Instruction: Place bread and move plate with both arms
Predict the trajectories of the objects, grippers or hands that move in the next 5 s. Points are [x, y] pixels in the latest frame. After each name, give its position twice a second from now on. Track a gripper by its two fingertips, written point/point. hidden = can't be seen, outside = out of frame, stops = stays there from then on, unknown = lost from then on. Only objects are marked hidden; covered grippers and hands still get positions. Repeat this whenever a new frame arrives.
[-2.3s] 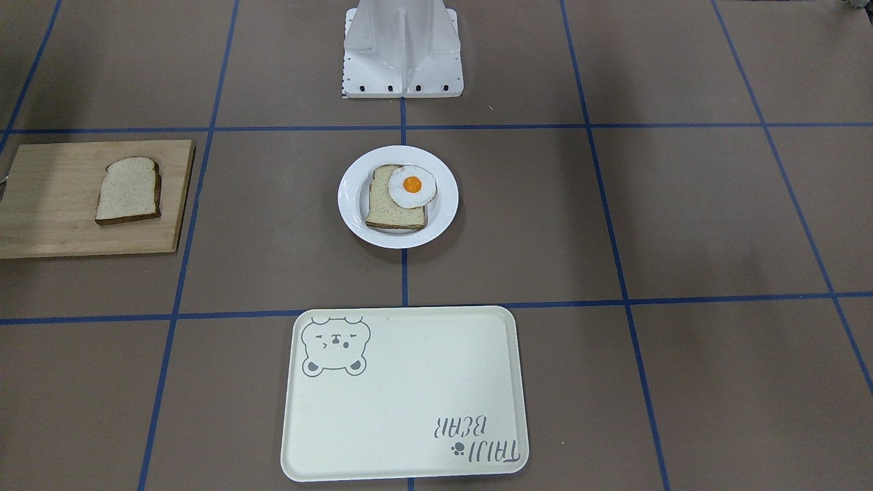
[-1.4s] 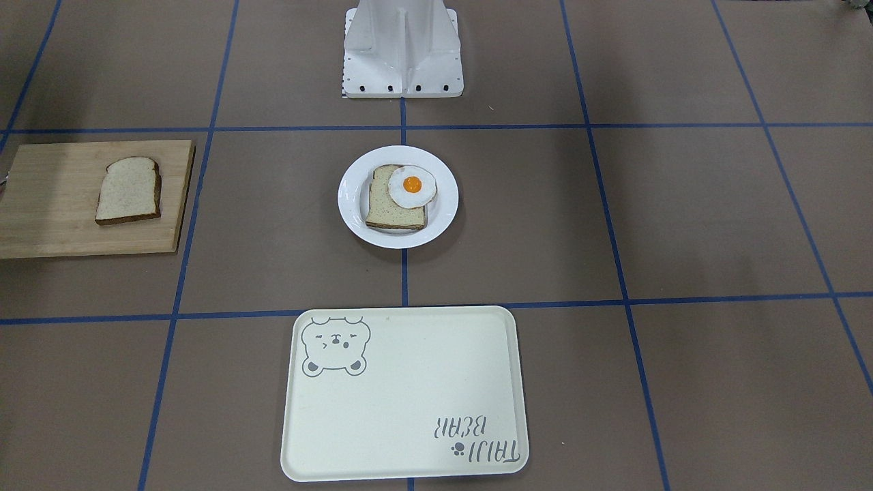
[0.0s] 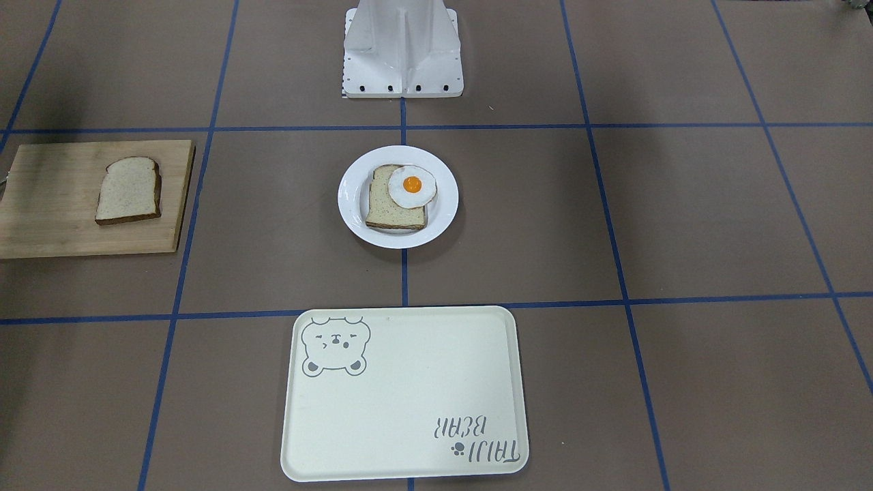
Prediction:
robot's right gripper: outside [74, 193]/[27, 206] [107, 191]/[69, 199] [113, 195]/[85, 201] [119, 198]/[92, 204] [114, 201]/[105, 203] [107, 202]/[105, 203] [102, 202]/[102, 202] [102, 204]/[101, 204] [131, 213]/[103, 220] [124, 208]/[85, 217]

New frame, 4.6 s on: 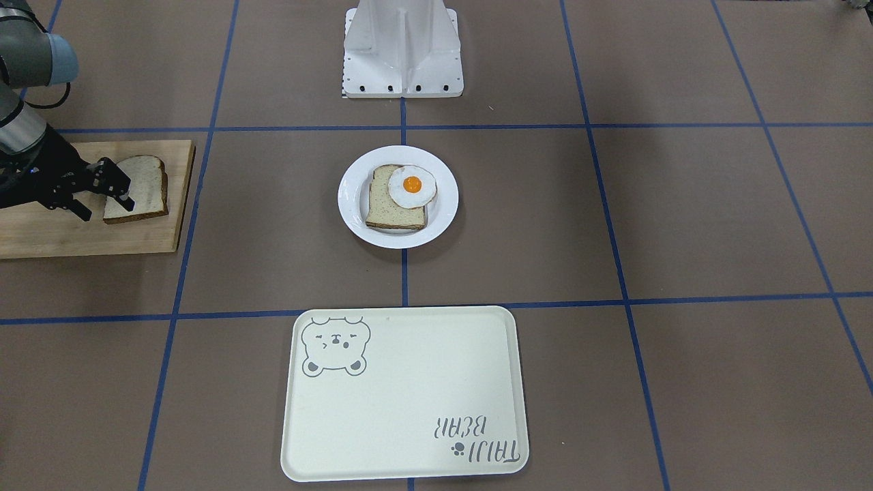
plain bread slice: [136, 190] [136, 190] [137, 189] [138, 189] [140, 188] [132, 184] [125, 179] [145, 179] [193, 180] [281, 179] [362, 167]
robot's right gripper: [132, 209]/[94, 219] [122, 209]/[86, 217] [126, 211]/[97, 217] [125, 210]/[98, 216] [119, 212]/[115, 213] [109, 204]/[107, 205] [89, 190]/[88, 190] [87, 180]/[86, 180] [164, 194]/[163, 194] [283, 184]/[282, 184] [359, 167]/[358, 168]

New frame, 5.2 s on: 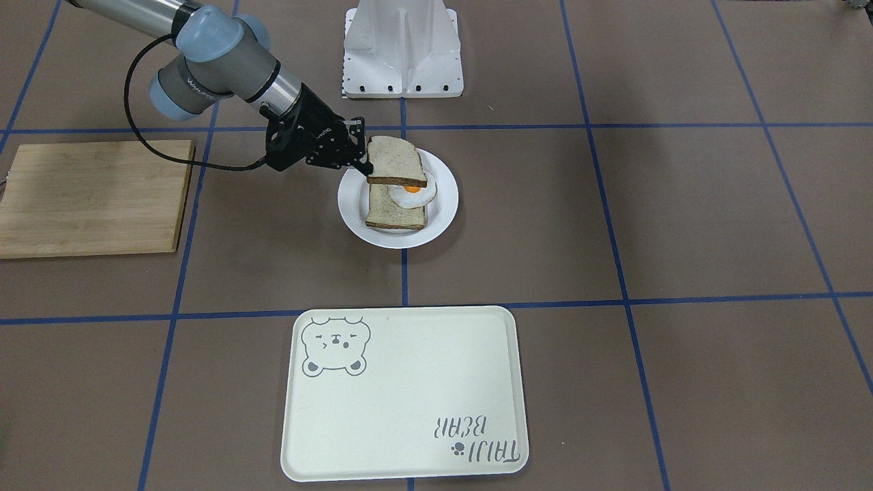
plain bread slice: [396, 162] [398, 174] [400, 185] stops
robot's left gripper: outside outside outside outside outside outside [814, 174]/[769, 150] [717, 167]/[686, 145] [587, 184]/[559, 166] [488, 175]/[463, 159] [463, 184]/[448, 175]
robot's right gripper: [370, 167]/[369, 168] [375, 188]/[374, 188] [375, 204]/[374, 204] [382, 203]/[365, 211] [349, 214]/[304, 226] [218, 261]/[159, 269] [14, 238]/outside outside outside stops

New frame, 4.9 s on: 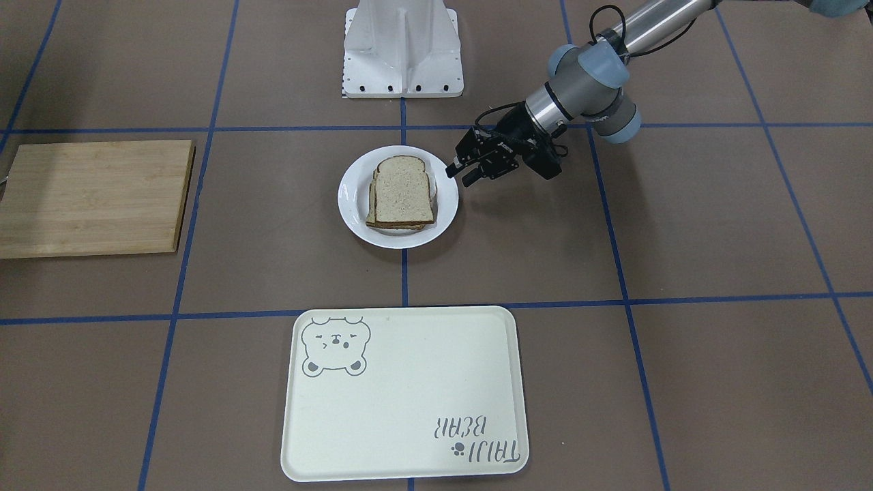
plain bread slice: [401, 191] [401, 191] [401, 191] [399, 190] [395, 189] [392, 187] [387, 194] [383, 204] [386, 252] [397, 315] [408, 379]
white round plate: [398, 196] [398, 196] [398, 196] [397, 196] [394, 195] [390, 194] [386, 199] [382, 209] [385, 258] [397, 320] [408, 382]
egg-topped bread slice: [396, 198] [396, 198] [396, 198] [394, 197] [391, 195] [388, 194] [384, 200] [380, 211] [384, 259] [394, 322] [405, 385]
fried egg: [412, 187] [412, 187] [412, 187] [410, 186] [407, 185] [404, 184] [400, 188] [396, 197] [395, 239] [402, 298] [410, 358]
robot's left gripper: [464, 183]/[448, 173] [462, 186]/[448, 178] [455, 191]/[442, 183] [452, 191]/[440, 184] [447, 189]/[439, 185] [440, 182]/[438, 182] [436, 178]/[435, 177] [431, 185]/[430, 184] [429, 216]/[428, 216] [449, 293]/[448, 293] [450, 340]/[449, 341]

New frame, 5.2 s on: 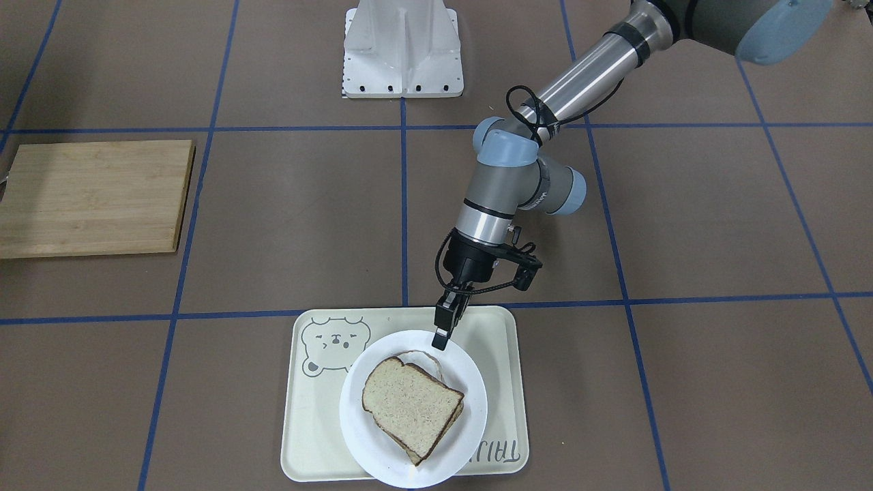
white round plate: [413, 408] [408, 405] [404, 402] stops
robot's left gripper: [441, 345]/[440, 346] [425, 336]/[423, 337] [434, 310]/[415, 317] [457, 273]/[420, 277] [560, 240]/[508, 239] [743, 245]/[681, 234] outside/[846, 206] outside outside outside outside

